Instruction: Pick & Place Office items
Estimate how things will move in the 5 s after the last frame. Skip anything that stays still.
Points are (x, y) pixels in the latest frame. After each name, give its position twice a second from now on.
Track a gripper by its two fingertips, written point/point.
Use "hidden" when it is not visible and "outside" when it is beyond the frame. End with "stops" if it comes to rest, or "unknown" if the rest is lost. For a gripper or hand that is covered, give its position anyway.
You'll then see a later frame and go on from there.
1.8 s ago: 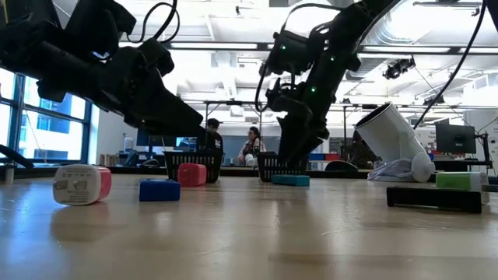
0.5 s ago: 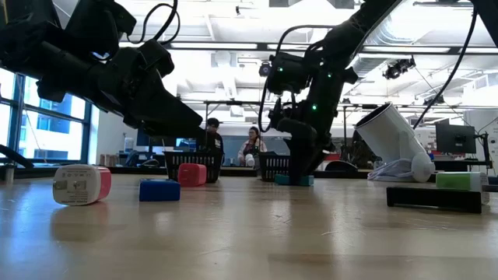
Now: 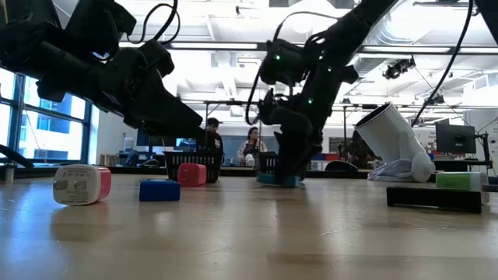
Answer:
teal rectangular eraser: (279, 180) (262, 162) (244, 124) (242, 122) (239, 118) (233, 110) (230, 108) (143, 139) (12, 184) hidden hidden
robot's left gripper: (204, 135)/(202, 123) (204, 138)/(204, 129) (208, 134)/(210, 124) (215, 116)/(217, 98) (217, 118)/(221, 98) (222, 113)/(227, 90) (223, 113)/(228, 91) (225, 108)/(227, 100) (226, 107)/(227, 104) (216, 131)/(217, 127) (206, 131)/(205, 127)
robot's right gripper: (278, 187)/(282, 188) (260, 163)/(264, 165) (241, 125)/(245, 129) (239, 124)/(243, 127) (235, 119)/(239, 119) (229, 111)/(233, 112) (228, 110)/(232, 111) (224, 106)/(228, 107) (227, 108)/(227, 108) (224, 107)/(225, 108) (233, 103)/(234, 109)

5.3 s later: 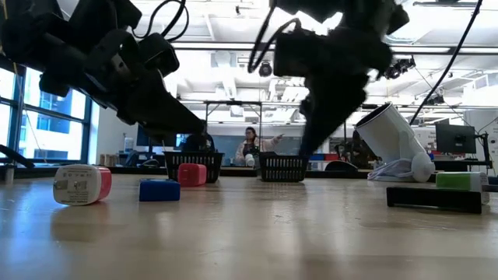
long black block: (434, 199) (434, 199) (434, 199) (434, 199) (434, 199) (434, 199) (436, 200) (429, 199) (415, 198) (375, 195) (342, 189)
robot's right gripper: (306, 155)/(303, 160) (375, 120)/(366, 129) (406, 118)/(394, 129) (424, 171)/(411, 174) (428, 170)/(416, 174) (430, 169)/(412, 175) (449, 213)/(425, 210) (425, 212)/(414, 209) (412, 211)/(403, 207) (373, 204)/(367, 201) (340, 196)/(338, 193)

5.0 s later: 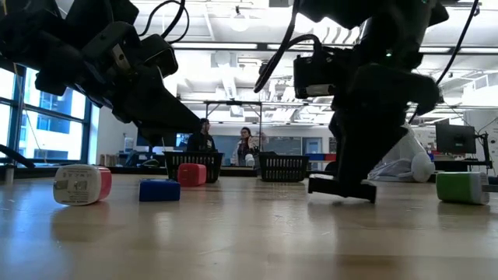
long black block: (342, 189) (309, 168) (280, 125) (271, 119) (258, 105) (251, 98) (245, 93) (243, 93) (245, 94) stops
robot's left gripper: (200, 129)/(199, 124) (201, 128)/(199, 123) (216, 98)/(217, 90) (223, 87)/(224, 78) (222, 97)/(225, 68) (224, 97)/(228, 64) (225, 97)/(229, 65) (244, 108)/(250, 76) (248, 99)/(252, 66) (248, 96)/(251, 73) (249, 94)/(250, 86)
robot's right gripper: (340, 196)/(338, 193) (309, 173)/(309, 173) (279, 131)/(281, 131) (269, 123)/(271, 122) (258, 110)/(260, 110) (248, 100)/(251, 102) (242, 96)/(244, 97) (241, 96)/(243, 98) (244, 99)/(246, 100) stops

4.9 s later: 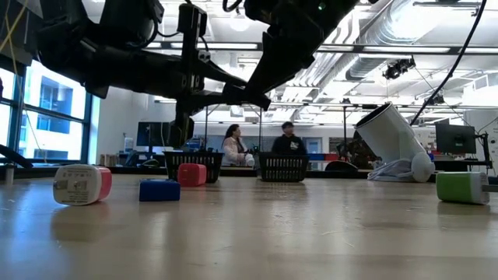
long black block: (247, 96) (246, 96) (246, 100) (250, 106) (259, 106) (268, 106) (270, 105) (262, 105) (263, 119) (266, 134) (272, 149)
robot's left gripper: (249, 94)/(250, 86) (248, 97)/(249, 89) (249, 99)/(250, 91) (247, 108)/(248, 102) (240, 125)/(242, 120) (267, 87)/(267, 82) (268, 105)/(269, 104) (260, 110)/(261, 109) (266, 124)/(267, 123) (265, 141)/(267, 141) (270, 145)/(272, 144)
robot's right gripper: (244, 100)/(246, 101) (242, 98)/(244, 100) (239, 98)/(243, 101) (250, 109)/(256, 114) (282, 132)/(289, 133) (283, 131)/(290, 133) (337, 172)/(341, 163) (339, 175)/(340, 170) (344, 175)/(345, 171) (338, 173)/(339, 170) (335, 172)/(337, 169)

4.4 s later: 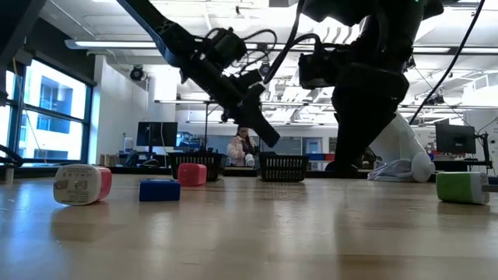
long black block: (265, 131) (271, 146) (277, 161) (282, 173) stops
robot's left gripper: (265, 133)/(267, 133) (269, 145)/(271, 145) (269, 145)/(275, 143) (269, 136)/(276, 134) (244, 116)/(250, 112) (211, 131)/(217, 127) (193, 133)/(197, 128) (168, 115)/(167, 120) (140, 118)/(130, 115) (166, 110)/(152, 100) (162, 157)/(148, 158)
robot's right gripper: (338, 173)/(340, 170) (335, 172)/(337, 169) (335, 172)/(337, 169) (334, 172)/(337, 168) (338, 174)/(340, 166) (320, 167)/(324, 162) (293, 143)/(297, 141) (298, 131)/(300, 131) (292, 117)/(291, 128) (289, 113)/(288, 126) (291, 112)/(289, 126)

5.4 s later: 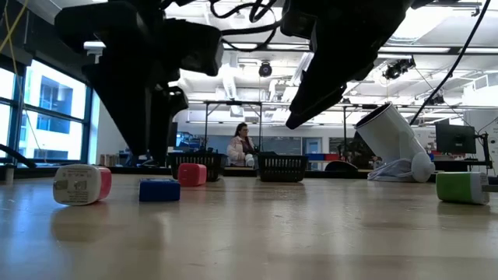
blue rectangular eraser: (160, 191) (160, 191) (160, 191) (159, 191) (152, 190) (140, 189) (138, 188) stops
robot's left gripper: (159, 162)/(143, 156) (157, 162)/(143, 155) (167, 162)/(155, 154) (159, 192)/(151, 185) (138, 190)/(134, 191) (145, 179)/(142, 177) (140, 159)/(136, 154) (143, 158)/(142, 158) (137, 163)/(137, 167) (135, 170)/(135, 171) (125, 182)/(124, 183)
robot's right gripper: (294, 113)/(290, 128) (294, 113)/(290, 128) (294, 113)/(290, 128) (301, 113)/(295, 128) stops

